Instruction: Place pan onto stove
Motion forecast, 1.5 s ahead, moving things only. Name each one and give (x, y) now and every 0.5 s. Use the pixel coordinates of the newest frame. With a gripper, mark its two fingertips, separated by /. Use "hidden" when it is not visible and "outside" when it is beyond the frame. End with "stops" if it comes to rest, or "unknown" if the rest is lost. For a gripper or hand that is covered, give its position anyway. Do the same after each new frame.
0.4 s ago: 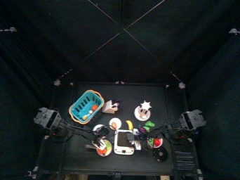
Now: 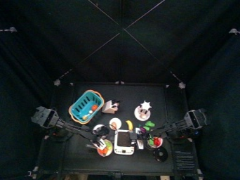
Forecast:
small pan with toy vegetables: (104, 148) (109, 147) (117, 143) (122, 139)
robot's left gripper: (99, 142)/(101, 145) (104, 141)/(106, 144) (112, 136)/(115, 140) (118, 133)/(120, 136)
robot's right gripper: (130, 147)/(128, 138) (133, 145)/(132, 137) (136, 144)/(135, 136) (137, 144)/(136, 136)

